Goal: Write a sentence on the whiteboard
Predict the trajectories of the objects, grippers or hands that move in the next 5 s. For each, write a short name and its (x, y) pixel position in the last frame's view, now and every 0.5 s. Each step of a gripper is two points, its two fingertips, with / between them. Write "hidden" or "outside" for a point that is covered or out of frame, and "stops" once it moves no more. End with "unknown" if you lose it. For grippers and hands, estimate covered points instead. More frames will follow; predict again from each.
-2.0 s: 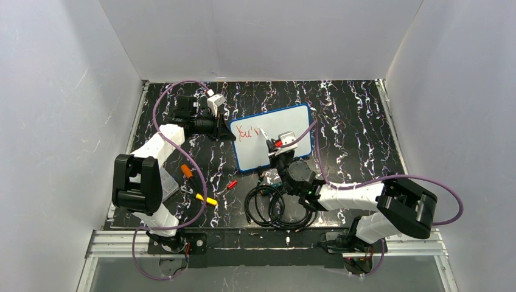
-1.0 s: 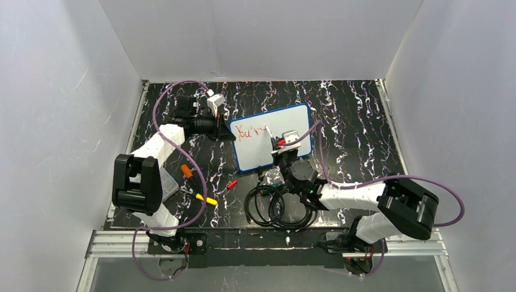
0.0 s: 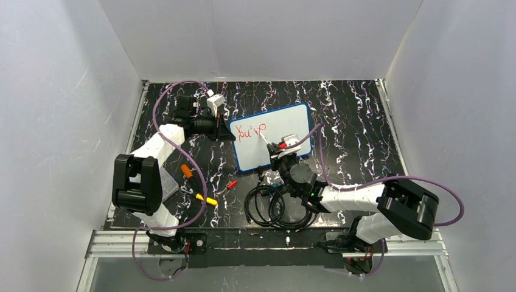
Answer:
white marker with red ink: (268, 143) (270, 144) (272, 144) (280, 140) (285, 136) (283, 137) (284, 139) (285, 137) stops
robot's right gripper: (271, 143)/(271, 143) (273, 143)/(274, 143) (274, 144)/(274, 144) (283, 137)/(284, 137) (288, 134)/(288, 134) (285, 134)/(286, 134) (287, 140)/(287, 140) (287, 134)/(288, 134) (287, 133)/(287, 132) (289, 137)/(290, 137) (291, 137)/(292, 137)

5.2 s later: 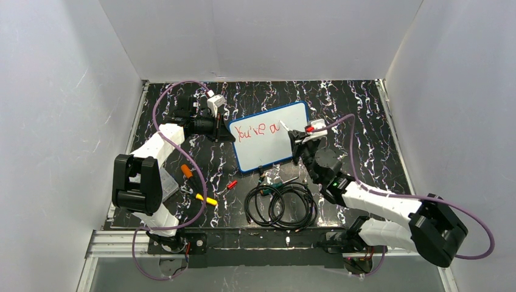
white marker with red ink: (289, 131) (287, 138) (270, 151) (268, 152) (268, 153) (268, 154) (269, 153) (270, 152) (272, 154) (275, 155) (276, 152)
robot's right gripper: (292, 130)/(292, 130) (287, 137)/(288, 137) (270, 152)/(270, 151) (269, 149)/(269, 148) (270, 151)/(270, 151) (269, 153)/(269, 152) (272, 157)/(273, 157) (272, 150)/(272, 150) (275, 153)/(276, 153) (276, 154)/(277, 154) (275, 148)/(276, 148)

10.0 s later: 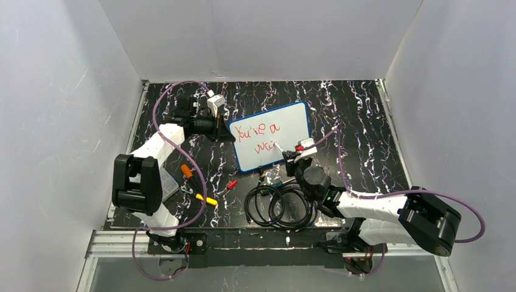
white marker with red ink: (284, 152) (286, 151) (285, 150) (287, 150) (288, 152) (288, 151) (290, 148) (291, 148) (291, 150) (293, 152) (293, 147)
robot's right gripper: (286, 151)/(286, 151) (288, 148)/(288, 148) (285, 147)/(286, 147) (290, 149)/(290, 149) (290, 151)/(291, 151) (290, 149)/(290, 149) (292, 147)/(293, 147) (293, 145)/(294, 145) (294, 148)/(294, 148) (296, 151)/(297, 151) (293, 144)/(294, 144)

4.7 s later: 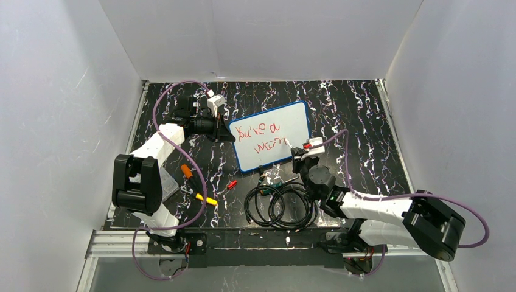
robot's right gripper: (294, 147)/(295, 147) (293, 143)/(294, 143) (299, 142)/(300, 142) (298, 143)/(298, 143) (298, 150)/(299, 150) (301, 148)/(301, 147) (298, 143)/(299, 143) (299, 142)/(300, 142) (304, 140)/(304, 140) (302, 141)/(302, 141) (304, 146)/(304, 146)

